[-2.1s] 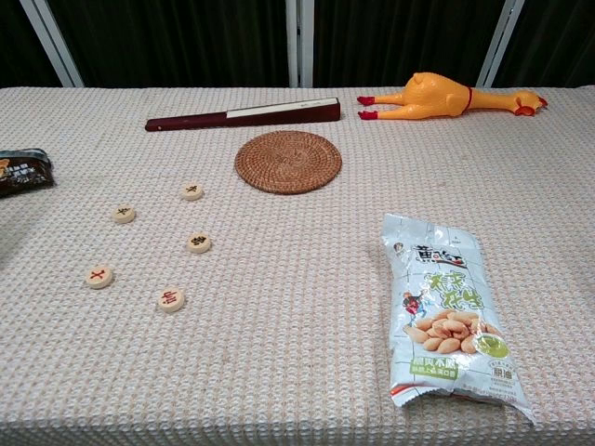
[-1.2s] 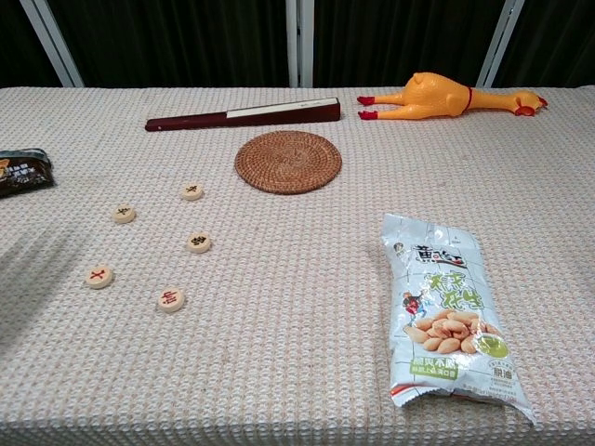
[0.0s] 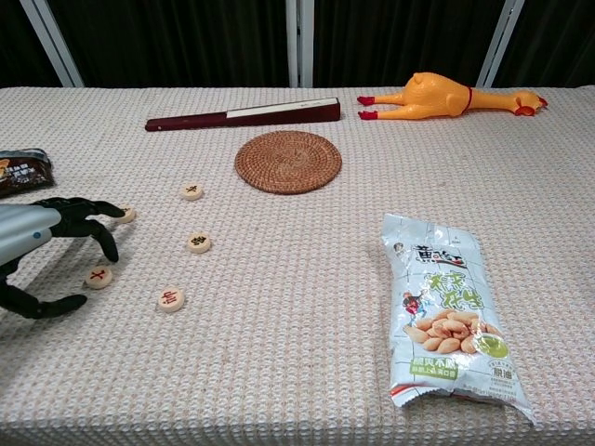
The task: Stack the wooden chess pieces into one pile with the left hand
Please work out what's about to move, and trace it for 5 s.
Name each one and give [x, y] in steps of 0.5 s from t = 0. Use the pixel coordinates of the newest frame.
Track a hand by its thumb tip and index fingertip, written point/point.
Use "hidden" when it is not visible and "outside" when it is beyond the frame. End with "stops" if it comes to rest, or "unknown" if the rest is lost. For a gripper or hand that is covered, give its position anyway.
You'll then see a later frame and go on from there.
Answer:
wooden chess piece with red cross-like character: [99, 277] [98, 277] [97, 276] [103, 241] [116, 216] [121, 210] stops
left robot hand: [86, 298]/[115, 260] [93, 293]/[111, 268] [99, 289]/[110, 268] [106, 255]/[116, 232] [119, 228]/[126, 209] [125, 221]/[131, 203] [125, 221]/[134, 203] [128, 218]/[146, 190] [168, 203]/[185, 176] [188, 200]/[201, 176] [189, 201]/[198, 182]

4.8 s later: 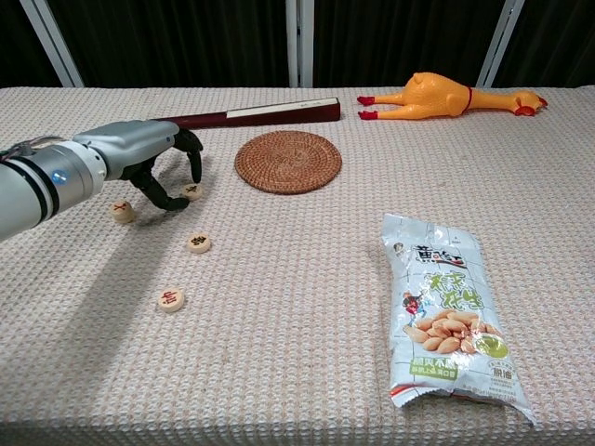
wooden chess piece with black character: [192, 191] [191, 192] [194, 190] [165, 181] [123, 191] [116, 198] [117, 201] stops
left robot hand: [188, 201]/[197, 181] [191, 202]/[199, 184] [196, 200]/[202, 182] [168, 192]/[174, 174] [125, 202]/[132, 184] [118, 210]/[125, 192] [120, 212]/[127, 194] [122, 213]/[131, 195] [123, 213]/[135, 191] [116, 213]/[131, 188] [106, 221]/[122, 192]

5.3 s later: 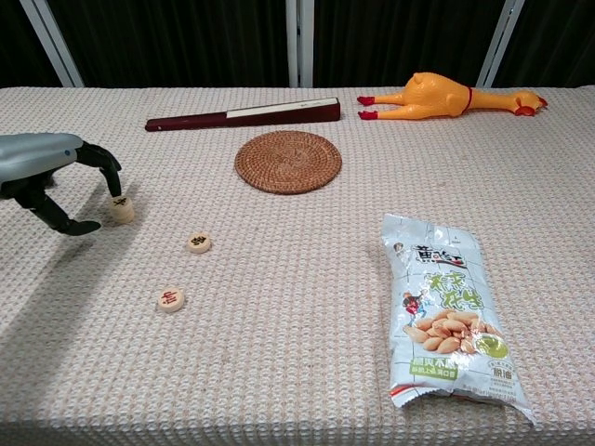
wooden chess piece with dense black character: [199, 242] [199, 242] [199, 242] [199, 242] [199, 242] [197, 243] [152, 200] [118, 197] [120, 198] stops
left robot hand: [99, 225]/[117, 195] [135, 229]/[155, 197] [178, 236]/[201, 200] [193, 250]/[207, 226] [194, 253]/[205, 230] [196, 254]/[203, 233] [152, 211]/[158, 189] [118, 208]/[123, 187] [120, 208]/[126, 187] [117, 207]/[123, 187] [136, 209]/[152, 192]

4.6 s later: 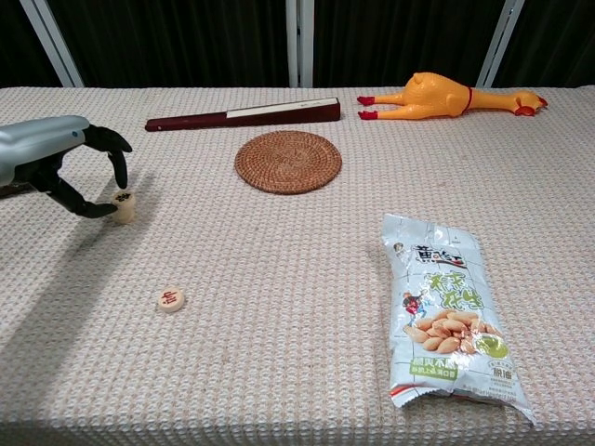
left robot hand: [116, 207]/[123, 187] [141, 210]/[159, 193] [135, 219]/[154, 203] [126, 222]/[145, 206] [120, 222]/[139, 206] [120, 222]/[139, 206] [128, 225]/[148, 207] [142, 264]/[165, 233] [144, 303]/[175, 261] [156, 320]/[185, 280] [163, 317]/[182, 288]

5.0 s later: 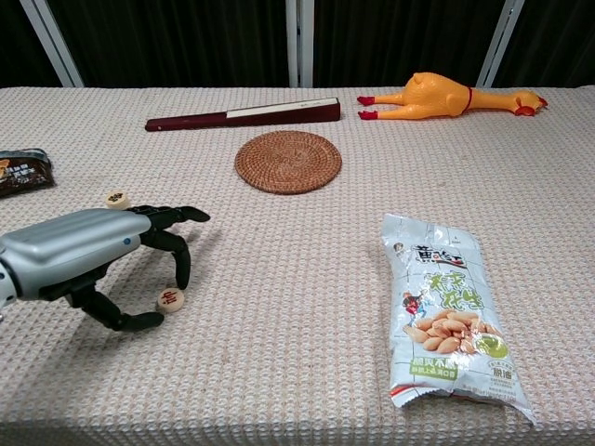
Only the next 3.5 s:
wooden chess piece with dense red character: [170, 299] [170, 300] [150, 256] [102, 187] [109, 192] stops
left robot hand: [163, 317]/[182, 288] [164, 312]/[179, 288] [143, 269]/[158, 243] [98, 197]/[107, 177] [105, 202]/[113, 182] stops

